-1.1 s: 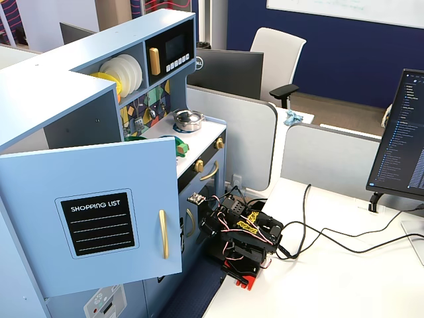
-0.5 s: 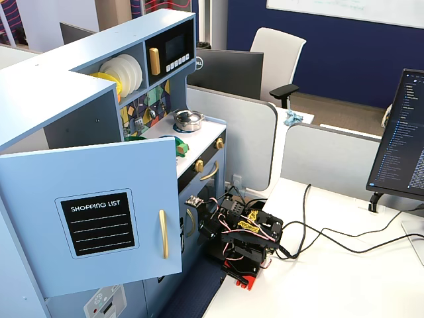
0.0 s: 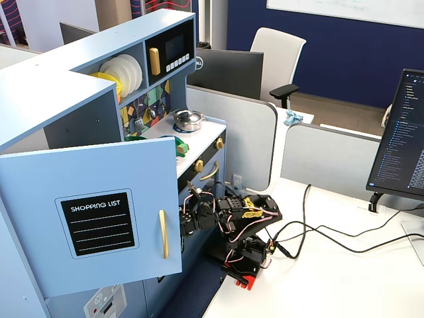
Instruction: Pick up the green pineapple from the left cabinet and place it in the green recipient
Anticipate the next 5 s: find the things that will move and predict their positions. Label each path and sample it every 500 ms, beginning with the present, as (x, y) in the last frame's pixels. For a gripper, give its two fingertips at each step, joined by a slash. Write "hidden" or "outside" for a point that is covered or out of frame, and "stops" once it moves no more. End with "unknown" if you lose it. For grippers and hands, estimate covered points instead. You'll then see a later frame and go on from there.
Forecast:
black robot gripper: (158, 235)/(160, 239) (142, 216)/(144, 231) (129, 209)/(130, 230) (119, 209)/(119, 230) (110, 209)/(110, 229) (101, 215)/(102, 227) (109, 218)/(110, 228) (134, 209)/(135, 219) (152, 182)/(151, 191) (146, 162)/(143, 171) (141, 143)/(135, 151)

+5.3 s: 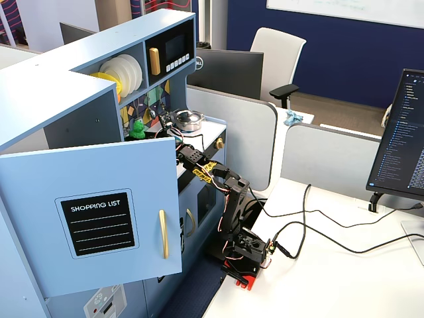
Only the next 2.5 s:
black robot gripper: (137, 131)/(131, 138) (139, 131)/(128, 139) (158, 160)/(154, 167) (189, 222)/(190, 225) (192, 235)/(194, 238) (189, 235)/(191, 238)

